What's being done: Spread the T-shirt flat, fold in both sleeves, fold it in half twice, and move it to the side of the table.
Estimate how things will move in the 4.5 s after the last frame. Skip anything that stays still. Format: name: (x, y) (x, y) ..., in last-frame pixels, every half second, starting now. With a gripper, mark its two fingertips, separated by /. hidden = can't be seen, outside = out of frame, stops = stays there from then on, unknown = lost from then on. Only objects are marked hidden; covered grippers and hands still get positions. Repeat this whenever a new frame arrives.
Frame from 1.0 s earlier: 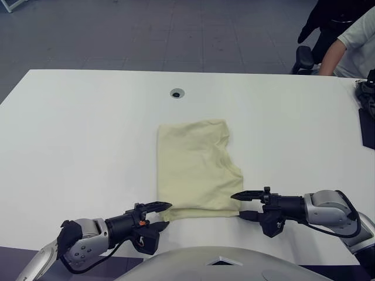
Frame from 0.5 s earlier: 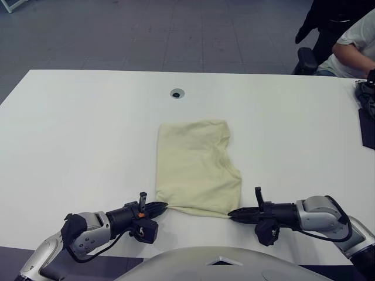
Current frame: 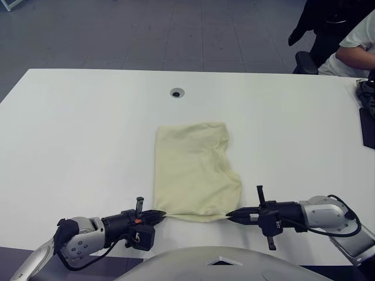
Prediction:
pale yellow T-shirt: (195, 173) (199, 194) (196, 187) (198, 174) (200, 159) (193, 152) (197, 150) (237, 145) (321, 156) (321, 156)
left gripper: (166, 212)/(165, 217) (161, 236)/(160, 240) (160, 190)/(160, 193) (166, 157)/(166, 160) (173, 131)/(175, 135) (152, 93)/(164, 102) (112, 65)/(146, 76) (118, 72)/(156, 85) (127, 87)/(167, 97) (129, 90)/(169, 99)
right gripper: (226, 215)/(227, 218) (238, 226)/(240, 231) (238, 188)/(238, 192) (239, 156)/(239, 160) (244, 130)/(241, 134) (239, 109)/(230, 121) (190, 109)/(180, 133) (244, 113)/(225, 132) (374, 127)/(334, 123) (374, 69)/(360, 62)

